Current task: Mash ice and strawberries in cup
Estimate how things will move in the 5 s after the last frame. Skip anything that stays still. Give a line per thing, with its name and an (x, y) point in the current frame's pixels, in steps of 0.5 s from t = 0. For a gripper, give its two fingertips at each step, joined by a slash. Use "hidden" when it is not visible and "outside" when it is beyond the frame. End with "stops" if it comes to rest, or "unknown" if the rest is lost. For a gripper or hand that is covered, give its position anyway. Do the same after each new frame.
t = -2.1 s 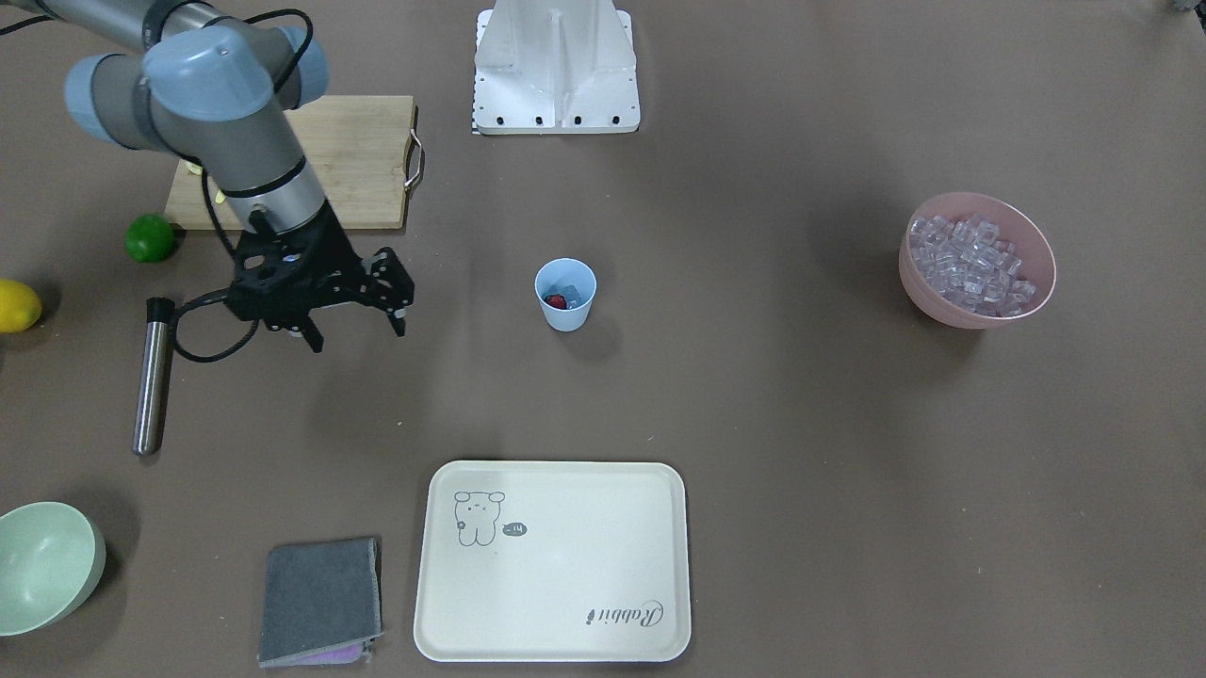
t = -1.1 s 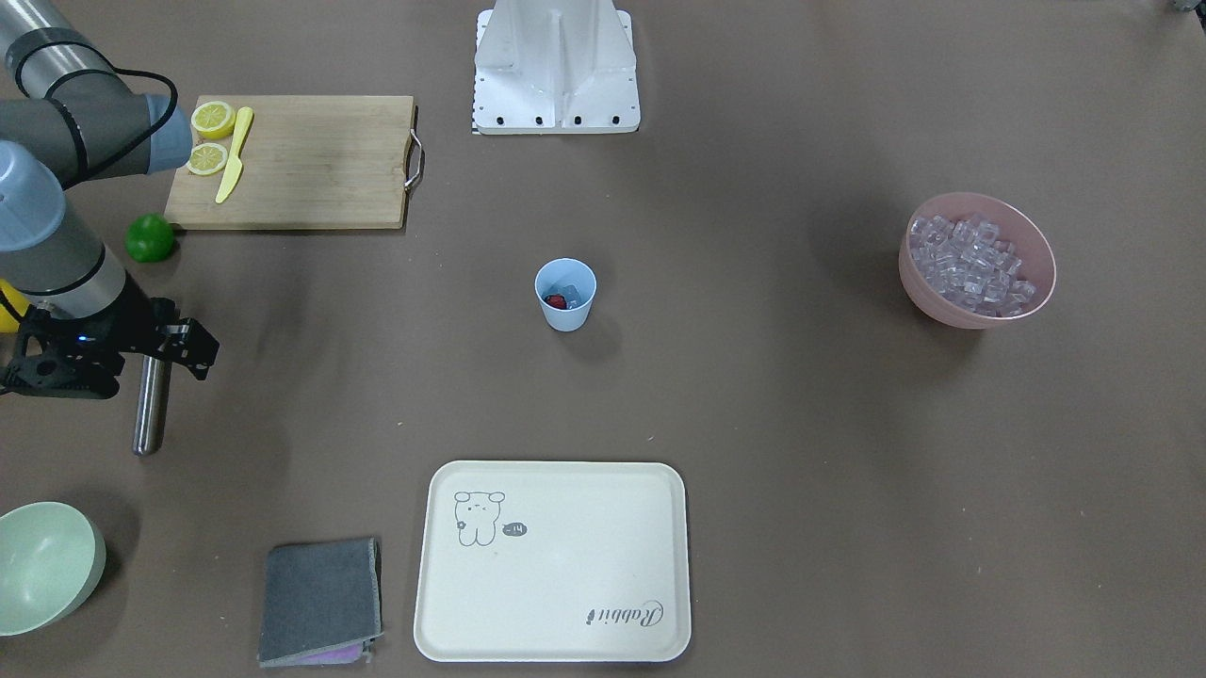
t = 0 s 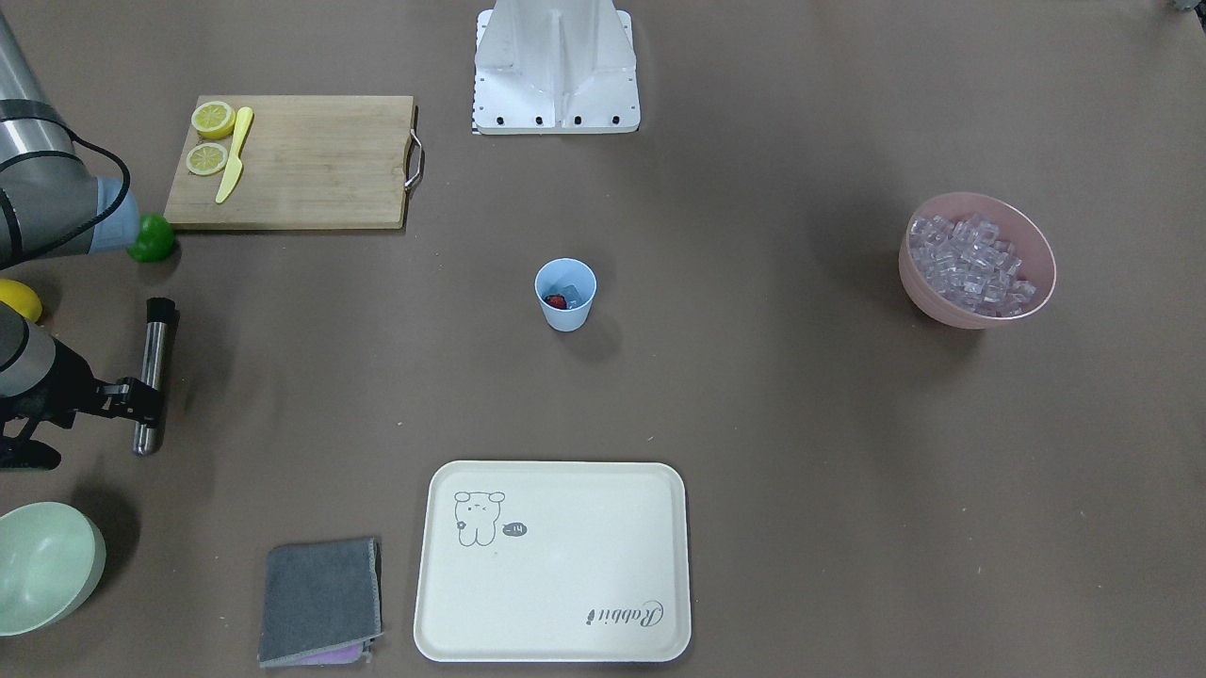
steel muddler with black tip: (153, 375) (152, 375) (152, 375) (151, 375) (147, 378) (142, 381) (143, 372) (189, 359) (296, 347) (385, 314) (468, 272)
robot's right gripper: (154, 421)/(75, 422) (181, 415)/(104, 418) (176, 414)/(116, 416) (168, 414)/(122, 415) (156, 419)/(134, 420) (150, 424)/(126, 425) (147, 412)/(118, 416) (176, 393)/(142, 400) (301, 366)/(269, 377) (411, 313)/(381, 324) (484, 258)/(454, 269)

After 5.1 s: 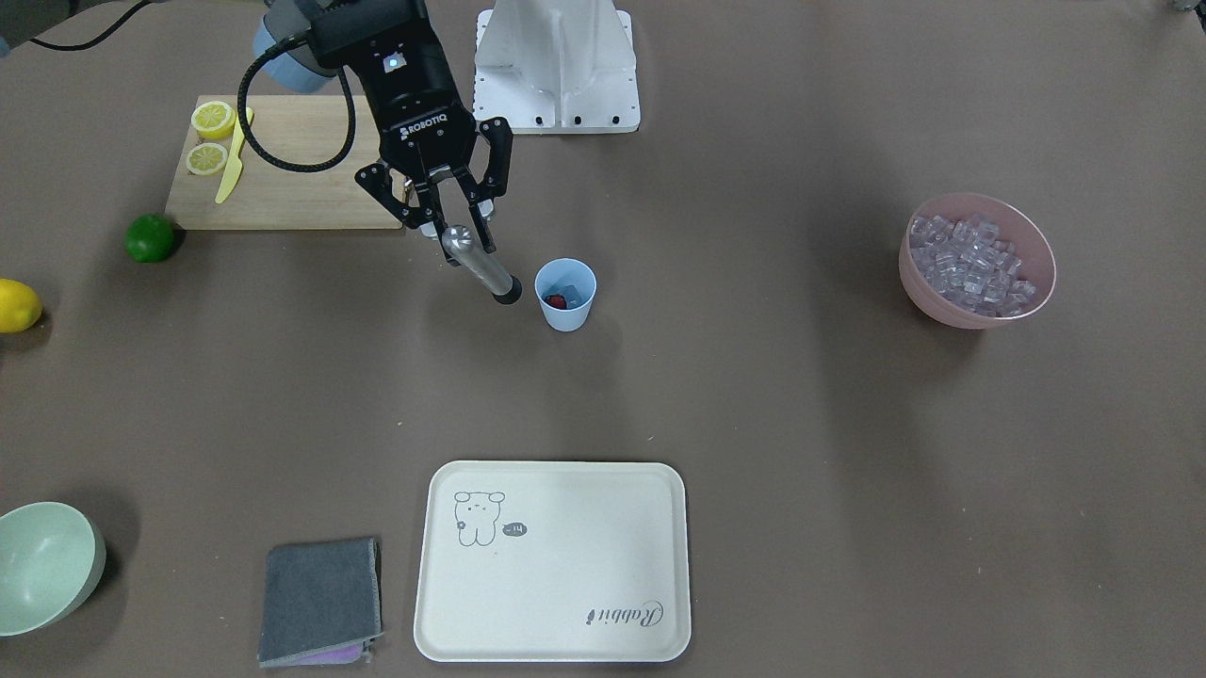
steel muddler with black tip: (482, 266) (493, 254) (505, 243) (524, 239) (543, 235) (551, 236) (554, 243) (557, 253) (560, 263) (560, 257) (561, 251)
robot's right gripper: (489, 256)/(460, 267) (491, 244)/(463, 253) (511, 226)/(484, 234) (527, 223)/(502, 230) (557, 217)/(532, 224) (561, 221)/(537, 228) (570, 227)/(546, 233) (572, 238)/(548, 244) (572, 250)/(549, 256) (580, 253)/(557, 259) (576, 241)/(551, 248)

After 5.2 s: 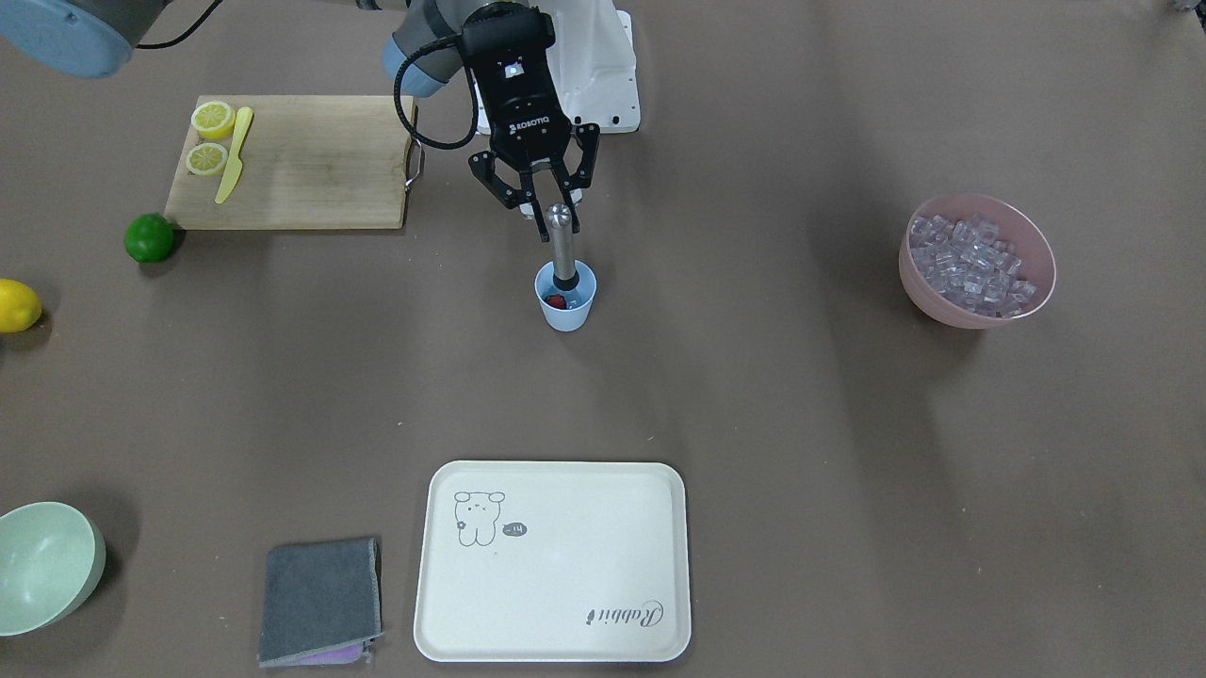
steel muddler with black tip: (562, 249) (563, 258) (563, 266) (563, 252) (563, 238) (526, 253) (412, 330) (265, 391) (180, 404) (156, 395) (148, 381)
robot's right gripper: (574, 234)/(549, 241) (575, 246)/(551, 252) (578, 254)/(555, 260) (582, 254)/(560, 260) (590, 223)/(566, 231) (555, 235)/(529, 246) (422, 335)/(396, 345) (260, 418)/(233, 426) (167, 439)/(142, 442) (136, 443)/(113, 443) (145, 422)/(122, 422)

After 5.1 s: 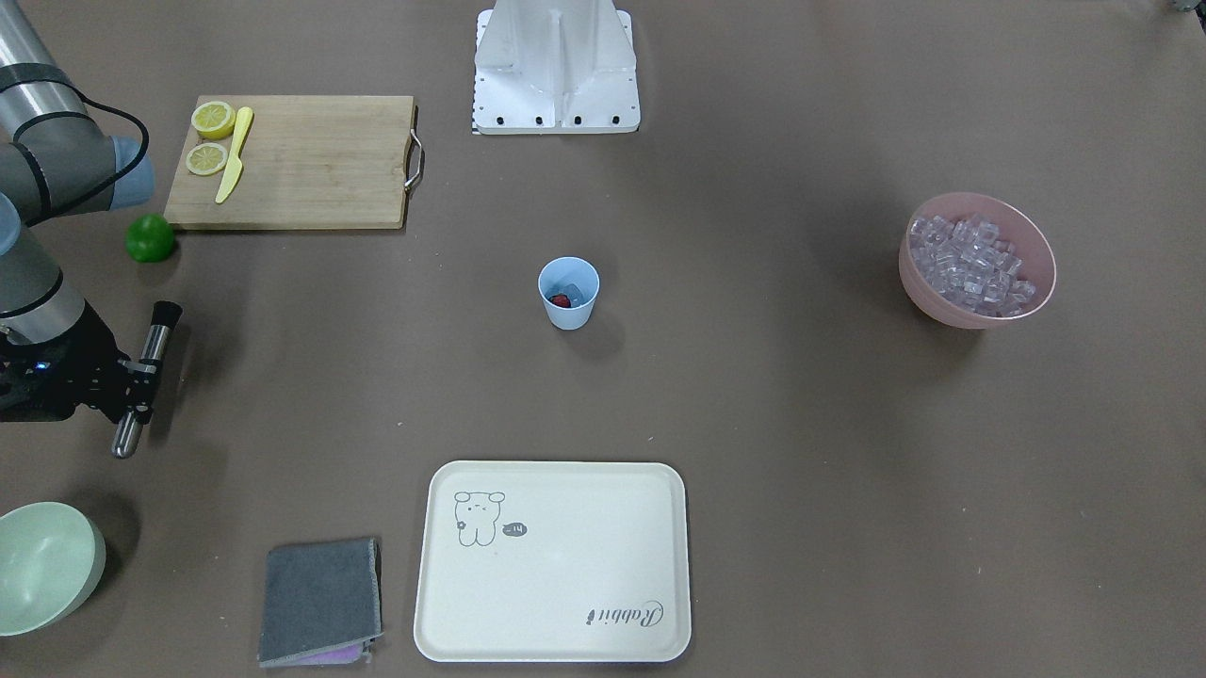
robot's right gripper: (147, 419)/(124, 419) (163, 407)/(141, 408) (181, 400)/(116, 404) (80, 401)/outside outside outside outside outside outside outside outside

